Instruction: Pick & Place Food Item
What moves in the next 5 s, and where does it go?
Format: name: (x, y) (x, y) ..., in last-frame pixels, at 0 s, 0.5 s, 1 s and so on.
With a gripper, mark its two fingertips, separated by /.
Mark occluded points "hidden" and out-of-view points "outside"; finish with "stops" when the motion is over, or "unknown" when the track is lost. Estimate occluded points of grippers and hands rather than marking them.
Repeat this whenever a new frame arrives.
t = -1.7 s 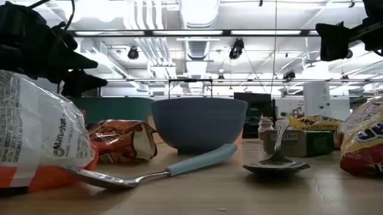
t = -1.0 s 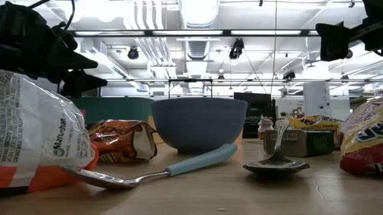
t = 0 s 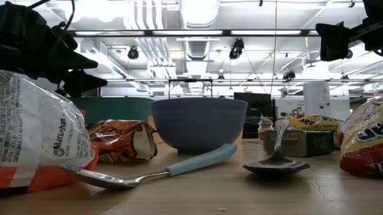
robot's left gripper: (106, 84)/(96, 66) (106, 84)/(96, 66) (106, 83)/(96, 66) (106, 84)/(96, 66) (106, 83)/(95, 67) (106, 83)/(96, 67) (107, 80)/(99, 55) (108, 76)/(100, 52) (108, 77)/(100, 53) (107, 79)/(100, 55) (106, 82)/(99, 58)
robot's right gripper: (368, 1)/(317, 27) (368, 1)/(317, 27) (368, 1)/(317, 27) (368, 1)/(317, 27) (368, 2)/(317, 27) outside/(317, 14) (312, 10)/(296, 41) (295, 33)/(299, 48) (291, 82)/(301, 77) (301, 118)/(312, 106) (310, 136)/(318, 122)

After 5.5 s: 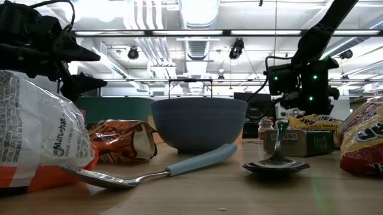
beef ramen packet: hidden hidden hidden (304, 120) (301, 106) (301, 94) (285, 86) (279, 128) stops
robot's left gripper: (106, 83)/(99, 59) (106, 84)/(99, 60) (105, 86)/(99, 62) (105, 87)/(99, 62) (105, 86)/(99, 60) (105, 81)/(97, 55) (106, 74)/(94, 47) stops
robot's right gripper: (314, 136)/(318, 130) (316, 133)/(316, 132) (318, 130)/(318, 130) (305, 109)/(305, 109) (301, 90)/(301, 90) (296, 73)/(296, 73) (279, 40)/(279, 40) (278, 38)/(278, 38) (287, 45)/(287, 46) (286, 31)/(286, 31) (266, 56)/(263, 58)

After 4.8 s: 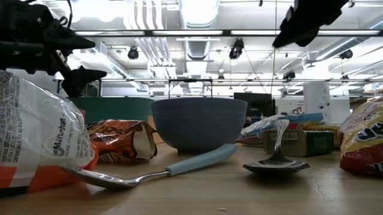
beef ramen packet: (279, 128) (279, 128) (279, 128) (277, 128) (276, 128) (275, 125) (271, 115) (245, 65) (208, 21) (180, 6) (179, 5)
all-metal spoon: (277, 156) (277, 156) (277, 156) (277, 157) (284, 164) (288, 162) stops
rectangular spice tin: (299, 143) (299, 143) (299, 143) (297, 142) (293, 135) (287, 140) (283, 143) stops
robot's left gripper: (105, 74)/(93, 47) (105, 75)/(93, 48) (105, 77)/(93, 49) (105, 77)/(93, 49) (105, 77)/(93, 49) (105, 77)/(93, 49) (105, 76)/(93, 48) (106, 72)/(93, 45) (106, 46)/(86, 20) (115, 36)/(98, 11) (146, 26)/outside
robot's right gripper: (275, 46)/(275, 47) (273, 77)/(267, 74) (292, 125)/(282, 110) (286, 131)/(278, 114) (283, 134)/(276, 120) (278, 125)/(277, 125) (266, 106)/(266, 106) (253, 47)/(254, 47) outside outside outside

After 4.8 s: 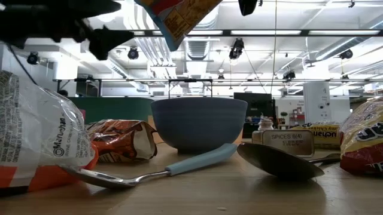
beef ramen packet: (179, 6) (178, 4) (178, 4) (168, 2) (164, 2) (153, 2) (127, 19) (98, 39) (60, 63) (35, 70) (20, 80)
robot's left gripper: (134, 32)/(120, 5) (157, 7)/outside outside outside outside outside outside (87, 26)/(87, 26) (61, 39)/(61, 39) (31, 48)/(31, 48) (10, 61)/(10, 61)
robot's right gripper: outside outside outside outside outside outside outside outside outside/(202, 4) outside/(203, 7) outside/(204, 8)

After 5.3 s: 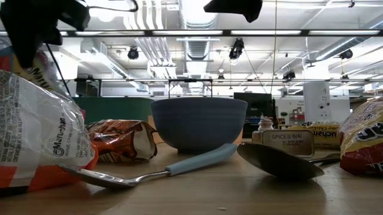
beef ramen packet: (23, 81) (50, 75) (47, 87) (43, 99) (40, 108) (35, 110) stops
robot's left gripper: (29, 67)/(29, 67) (49, 54)/(49, 54) (45, 71)/(45, 71) (33, 83)/(33, 83) (18, 96)/(18, 96) (11, 96)/(11, 96) (4, 105)/(4, 106) (4, 105)/(5, 105) outside (12, 77)/(15, 77) (52, 63)/(55, 60)
robot's right gripper: outside/(204, 9) outside/(204, 10) outside/(205, 12) outside/(205, 12) outside/(205, 12) outside/(205, 12) outside/(204, 10) outside/(204, 9) outside/(204, 9) outside/(204, 8) (211, 15)/(219, 35)

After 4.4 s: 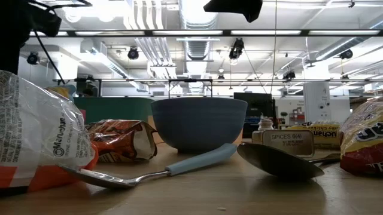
small white and orange food package: (266, 128) (266, 128) (266, 128) (266, 128) (265, 128) (263, 129) (261, 130) (259, 130) stops
robot's left gripper: (12, 79)/(13, 79) (42, 64)/(45, 61) (66, 59)/(67, 55) (71, 57)/(71, 54) (72, 56)/(71, 53) (72, 57)/(71, 54) (72, 57)/(71, 54) stops
robot's right gripper: outside/(204, 8) (209, 9)/(213, 27) (253, 67)/(269, 77) (250, 81)/(266, 85) (254, 103)/(271, 105) (254, 121)/(271, 120) (256, 123)/(267, 122) (260, 123)/(265, 122) (252, 121)/(266, 119) (247, 123)/(261, 121) (251, 125)/(259, 124)

